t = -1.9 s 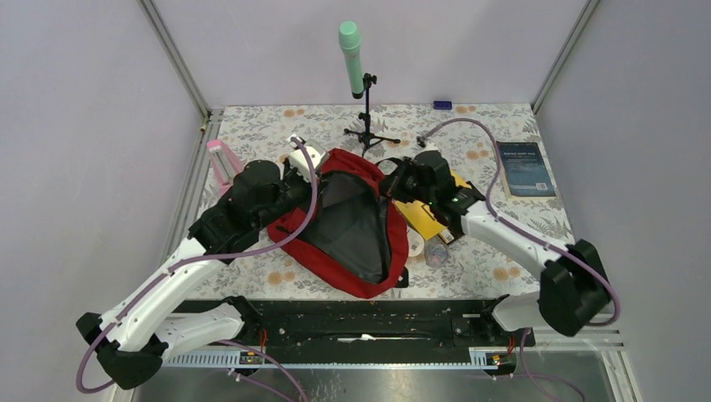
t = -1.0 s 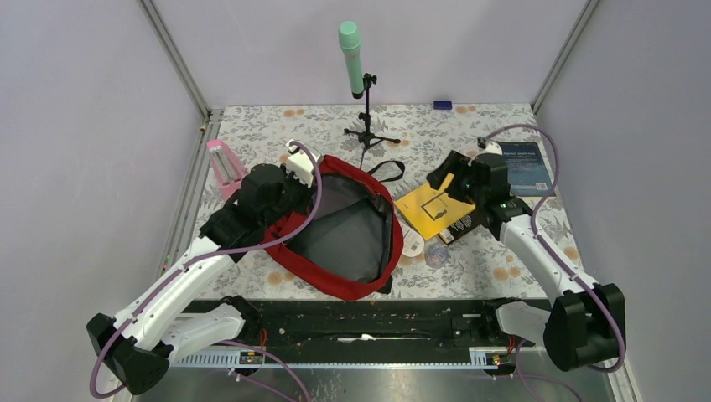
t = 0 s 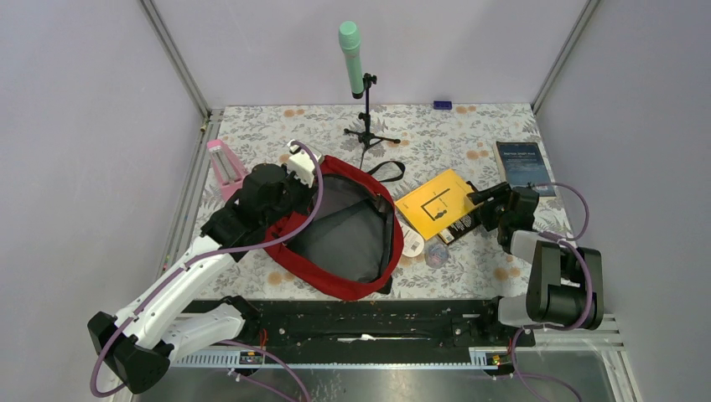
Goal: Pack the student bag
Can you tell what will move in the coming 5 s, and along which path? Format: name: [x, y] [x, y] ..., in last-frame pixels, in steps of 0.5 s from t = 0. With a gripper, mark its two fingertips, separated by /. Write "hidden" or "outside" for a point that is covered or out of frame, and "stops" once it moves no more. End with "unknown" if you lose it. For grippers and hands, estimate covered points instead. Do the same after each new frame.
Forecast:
yellow book: [438, 204] [438, 203] [438, 203] [440, 202] [454, 203] [469, 203] [469, 200] [462, 206] [457, 213] [448, 216] [441, 224]
robot's right gripper: [469, 194]/[476, 210] [471, 192]/[476, 207] [471, 198]/[472, 201] [474, 192]/[475, 195] [487, 187]/[489, 189] [497, 181]/[500, 182] [498, 171]/[501, 173] [470, 175]/[474, 176] [464, 174]/[467, 174] [446, 181]/[451, 181] [443, 191]/[464, 194]

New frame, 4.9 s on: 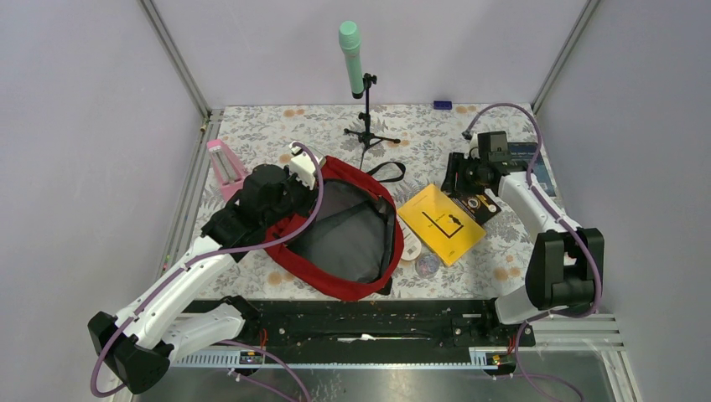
yellow book: [441, 224] [441, 224] [439, 223] [438, 217] [438, 213] [448, 202] [445, 187] [419, 173] [387, 208] [385, 231] [385, 227]
robot's right gripper: [441, 189]/[458, 191] [473, 219]/[495, 238] [460, 223]/[474, 246] [456, 225]/[458, 235] [464, 215]/[465, 218] [473, 202]/[474, 205] [475, 184]/[477, 186] [462, 159]/[463, 160] [422, 183]/[422, 184] [408, 217]/[409, 219] [419, 216]/[420, 220]

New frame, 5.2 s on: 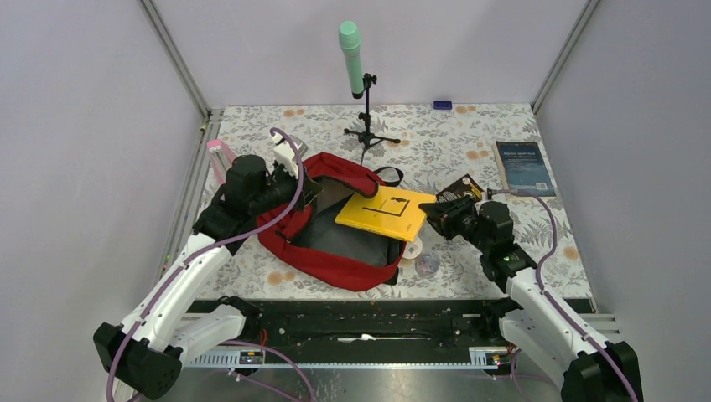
yellow book: [387, 212] [376, 209] [365, 205] [351, 206] [345, 207] [339, 207] [331, 204] stops
robot's left gripper: [323, 185]/[323, 185] [326, 188]/[326, 188] [327, 188]/[327, 188] [328, 187]/[328, 187] [327, 183]/[327, 183] [325, 182]/[325, 182] [323, 171]/[323, 171] [319, 171]/[319, 171] [313, 172]/[313, 172] stops
robot's right gripper: [420, 205]/[420, 209] [411, 205]/[412, 209] [388, 199]/[389, 202] [367, 198]/[369, 200] [353, 200]/[357, 203] [355, 198]/[371, 204] [380, 196]/[403, 195] [447, 185]/[474, 191] [483, 168]/[510, 171] [503, 188]/[529, 182] [505, 192]/[528, 186]

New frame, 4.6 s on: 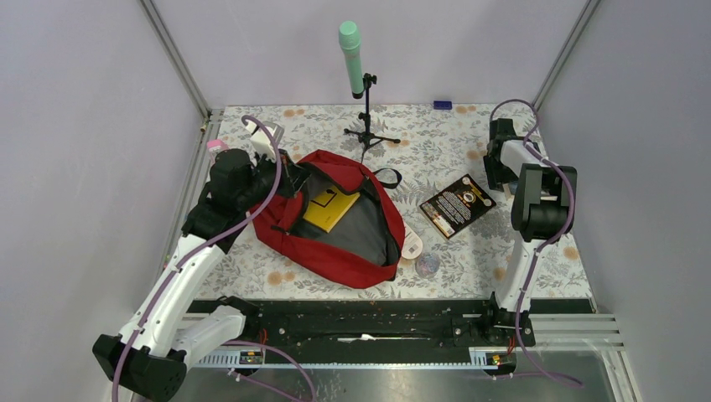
robot's right gripper: [504, 190]/[530, 184] [507, 193]/[527, 187] [512, 188]/[531, 183] [516, 188]/[533, 182] [518, 190]/[529, 184] [521, 183]/[532, 177] [521, 184]/[531, 179] [522, 188]/[526, 186] [521, 185]/[521, 185] [502, 183]/[514, 180] [531, 181]/[556, 198]

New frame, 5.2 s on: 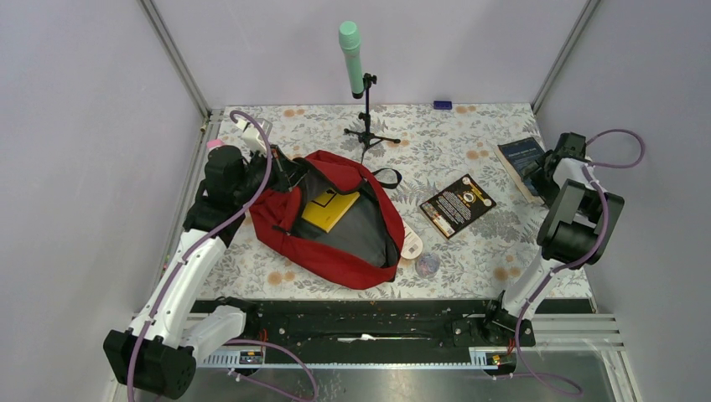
robot's right gripper: [524, 181]/[542, 204] [522, 185]/[531, 211] [531, 186]/[537, 213] [533, 183]/[534, 202] [533, 187]/[534, 191] [531, 190]/[532, 193] [506, 210]/[506, 210] [519, 170]/[536, 184] [514, 187]/[539, 191] [513, 193]/[537, 190] [526, 188]/[526, 188]

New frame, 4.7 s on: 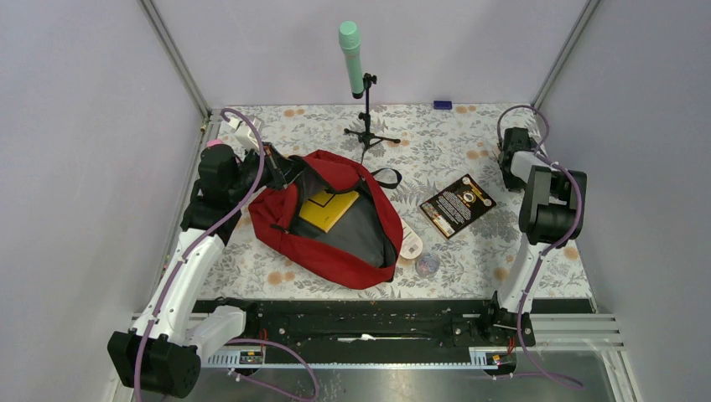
dark blue book: [533, 170] [537, 171] [534, 172] [531, 173] [531, 172] [532, 172] [527, 167] [498, 163] [469, 159] [444, 182] [450, 211]
black book: [458, 207] [458, 207] [458, 207] [458, 207] [458, 207] [458, 207] [457, 207] [454, 208] [451, 210] [440, 221] hidden
robot's left gripper: [304, 164]/[304, 164] [304, 164]/[304, 164] [304, 164]/[304, 164] [304, 164]/[304, 164] [304, 164]/[304, 164] [304, 164]/[304, 164] [304, 164]/[304, 164] [304, 164]/[304, 164] [294, 157]/[317, 162] [336, 173]/[353, 197] [370, 180]/[383, 203]
robot's right gripper: [521, 191]/[526, 190] [524, 190]/[524, 190] [519, 179]/[519, 179] [515, 189]/[515, 189] [523, 186]/[526, 185] [522, 190]/[528, 188] [532, 181]/[532, 181] [526, 152]/[526, 152] [496, 140]/[496, 140] [473, 137]/[473, 137] [457, 145]/[457, 145]

